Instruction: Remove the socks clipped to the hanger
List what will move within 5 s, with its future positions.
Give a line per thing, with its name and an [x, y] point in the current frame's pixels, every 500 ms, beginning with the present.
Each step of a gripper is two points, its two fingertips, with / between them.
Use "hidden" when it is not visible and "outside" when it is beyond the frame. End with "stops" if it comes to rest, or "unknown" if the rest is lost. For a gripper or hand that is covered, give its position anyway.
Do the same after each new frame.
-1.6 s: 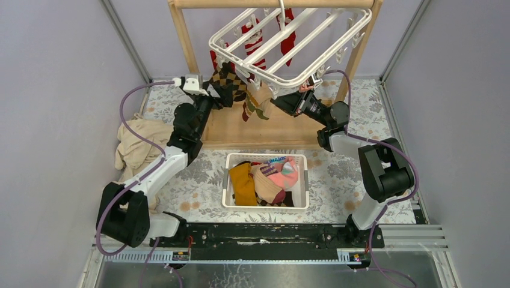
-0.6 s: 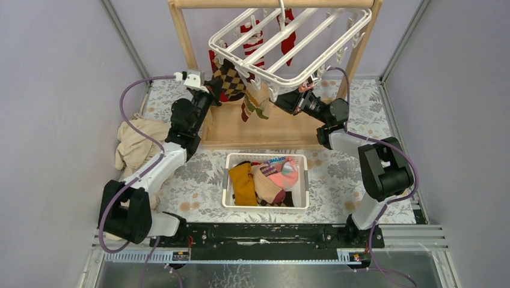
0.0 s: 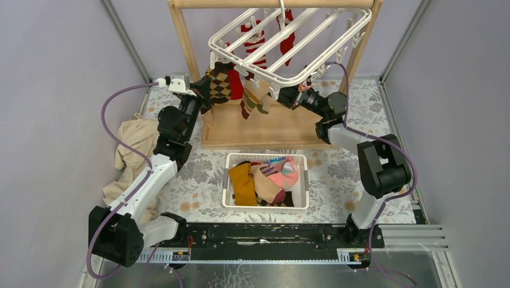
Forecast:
brown argyle sock: [219, 84] [210, 84] [202, 84] [195, 84] [189, 84] [203, 89] [218, 93] [231, 97] [240, 101] [244, 105] [243, 109]
beige striped sock: [255, 97] [245, 95] [234, 93] [228, 95] [221, 96] [231, 99] [242, 101] [255, 102] [269, 101] [285, 100] [297, 99]
red sock with bear face: [233, 80] [227, 80] [221, 80] [217, 79] [213, 77] [215, 76] [217, 75] [219, 75] [220, 80] [227, 87] [239, 97]
red sock with white motif: [286, 37] [283, 38] [281, 40] [278, 39] [275, 38] [275, 37] [275, 36] [274, 35] [270, 34] [258, 39] [242, 49]
red and white striped sock: [254, 46] [251, 48] [248, 49] [245, 52] [242, 54] [244, 53] [245, 52] [246, 51] [244, 52] [238, 57] [231, 68]
robot's left gripper: [207, 76]/[207, 76] [200, 77]/[200, 77] [191, 78]/[191, 78] [183, 78]/[183, 78] [178, 78]/[178, 78] [184, 79]/[184, 79] [205, 84]/[205, 84] [224, 90]/[224, 90] [235, 93]/[235, 93] stops
robot's right gripper: [269, 92]/[269, 93] [263, 92]/[263, 92] [247, 89]/[247, 89] [235, 91]/[235, 91] [232, 91]/[232, 91] [240, 101]/[240, 101] [256, 99]/[256, 99] [267, 98]/[266, 98] [281, 91]/[281, 92] [301, 84]/[301, 84] [317, 82]/[317, 82]

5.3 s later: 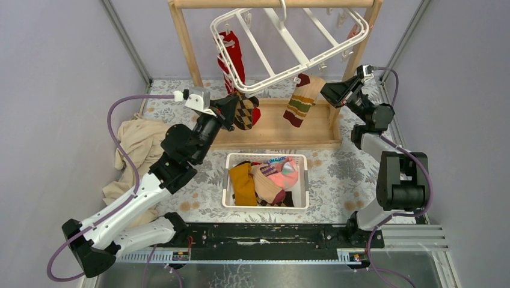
brown argyle sock: [243, 111] [249, 114] [254, 118] [257, 121] [254, 122] [251, 124] stops
beige striped sock: [304, 99] [304, 102] [288, 109] [276, 114] stops
red sock with bear face: [245, 102] [239, 107] [235, 104] [232, 102] [233, 102] [233, 102] [233, 102] [232, 102] [231, 102] stops
red sock with white motif: [233, 54] [235, 50] stops
robot's left gripper: [237, 95]/[237, 95] [242, 106]/[243, 106] [250, 118]/[251, 118] [248, 120]/[249, 120] [245, 123]/[245, 123] stops
robot's right gripper: [317, 84]/[317, 84] [316, 89]/[316, 90] [315, 94]/[313, 96] [307, 109]/[311, 108] [285, 122]/[289, 119] [258, 116]/[263, 112] [253, 103]/[260, 99] [250, 98]/[258, 94] [249, 96]/[257, 92] [247, 96]/[255, 92] [248, 92]/[251, 91]

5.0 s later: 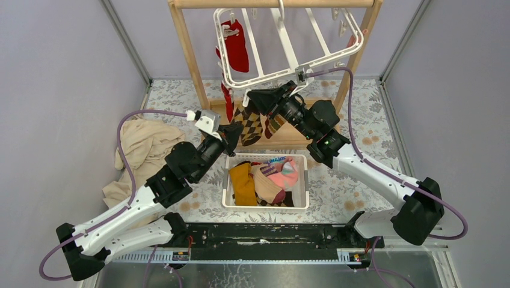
brown argyle sock: [249, 125] [245, 124] [245, 125] [245, 126] [245, 127] [245, 128] [248, 137] [251, 147] [255, 158] [260, 170] [265, 180]
robot's left gripper: [243, 124]/[243, 125] [239, 124]/[239, 124] [238, 124]/[239, 124] [238, 124]/[239, 124] [238, 126]/[239, 127] [239, 128]/[239, 128] [240, 129]/[241, 130] [245, 134]/[245, 134] [253, 154]/[254, 154] [258, 185]/[264, 187] [272, 175]/[294, 182]
robot's right gripper: [248, 92]/[251, 91] [249, 92]/[250, 91] [245, 94]/[254, 89] [247, 88]/[249, 87] [247, 93]/[254, 89] [250, 95]/[260, 90] [246, 92]/[247, 91] [246, 102]/[259, 95] [282, 153]/[298, 146] [290, 182]/[305, 175] [292, 195]/[303, 186]

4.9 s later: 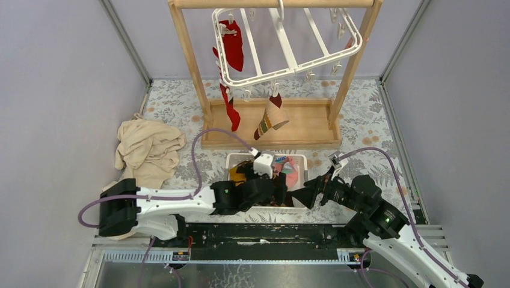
red sock with bear face: [230, 107] [232, 107] [233, 106] [232, 106] [231, 107] [230, 107] [230, 106] [235, 109] [238, 114] [235, 118] [233, 122]
robot's left gripper: [265, 180]/[286, 186] [267, 174]/[290, 182] [232, 166]/[255, 170] [205, 166]/[227, 164] [215, 145]/[237, 143] [224, 128]/[246, 129] [226, 105]/[241, 105] [238, 103]/[240, 104] [241, 113]/[243, 113] [239, 120]/[241, 120] [241, 123]/[243, 123]
robot's right gripper: [291, 192]/[303, 184] [290, 194]/[301, 185] [292, 190]/[303, 181] [273, 162]/[281, 158] [277, 151]/[285, 146] [282, 159]/[290, 154] [281, 162]/[289, 157] [274, 162]/[281, 158] [260, 155]/[269, 150] [237, 158]/[250, 147] [231, 150]/[244, 138]

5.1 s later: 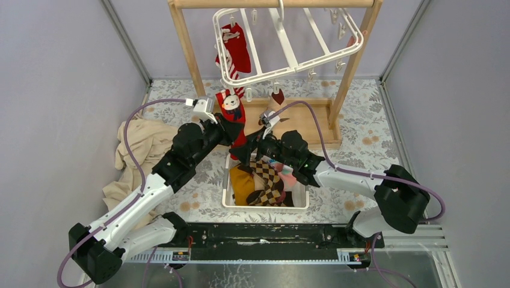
red sock with bear face: [233, 122] [234, 122] [235, 123] [234, 123] [232, 120] [232, 120] [231, 120] [237, 131] [248, 147] [259, 164] [265, 168]
red and white striped sock: [229, 72] [228, 72] [227, 73] [225, 74] [224, 74] [224, 75] [223, 77] stops
robot's left gripper: [241, 123]/[243, 123] [235, 122]/[248, 123] [221, 107]/[243, 109] [207, 93]/[227, 93] [205, 83]/[217, 83] [215, 81]/[227, 82] [220, 78]/[232, 80] [223, 74]/[233, 77] [226, 75]/[231, 76] [226, 76]/[231, 77] [221, 82]/[235, 86]
robot's right gripper: [230, 149]/[243, 138] [235, 145]/[235, 145] [236, 145]/[236, 145] [237, 146]/[237, 146] [234, 141]/[234, 141] [232, 142]/[232, 142] [232, 143]/[232, 143] [232, 144]/[232, 144] [233, 145]/[233, 145] [256, 167]/[256, 167] [267, 178]/[269, 177]

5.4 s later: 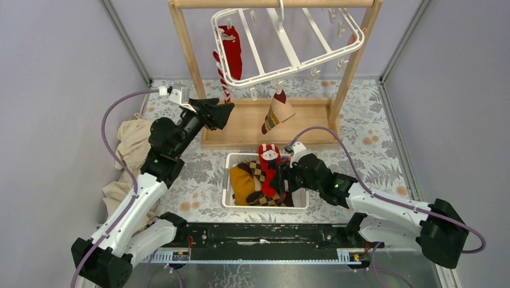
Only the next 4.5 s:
robot's left gripper: [218, 98]/[232, 101] [217, 124]/[230, 124] [227, 134]/[239, 135] [225, 133]/[238, 133] [226, 130]/[239, 130] [239, 129]/[253, 133] [249, 127]/[263, 134] [253, 127]/[268, 135] [262, 128]/[277, 137] [265, 130]/[279, 142]
robot's right gripper: [270, 184]/[283, 177] [279, 163]/[294, 155] [278, 144]/[294, 136] [272, 137]/[290, 129] [264, 131]/[282, 124] [268, 124]/[285, 117] [272, 127]/[291, 119] [264, 119]/[285, 110] [262, 114]/[286, 107] [275, 110]/[279, 109]

